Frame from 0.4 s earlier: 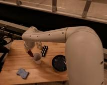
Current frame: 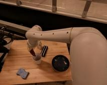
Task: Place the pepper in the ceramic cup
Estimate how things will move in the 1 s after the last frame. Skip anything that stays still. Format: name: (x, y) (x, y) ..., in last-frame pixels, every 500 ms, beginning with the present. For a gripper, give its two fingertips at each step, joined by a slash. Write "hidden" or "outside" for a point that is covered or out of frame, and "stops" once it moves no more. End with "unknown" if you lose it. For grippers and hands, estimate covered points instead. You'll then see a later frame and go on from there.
red pepper: (33, 52) (36, 55) (37, 55)
robot's right gripper: (31, 50)/(32, 49) (31, 53)/(39, 51) (31, 53)/(39, 52)

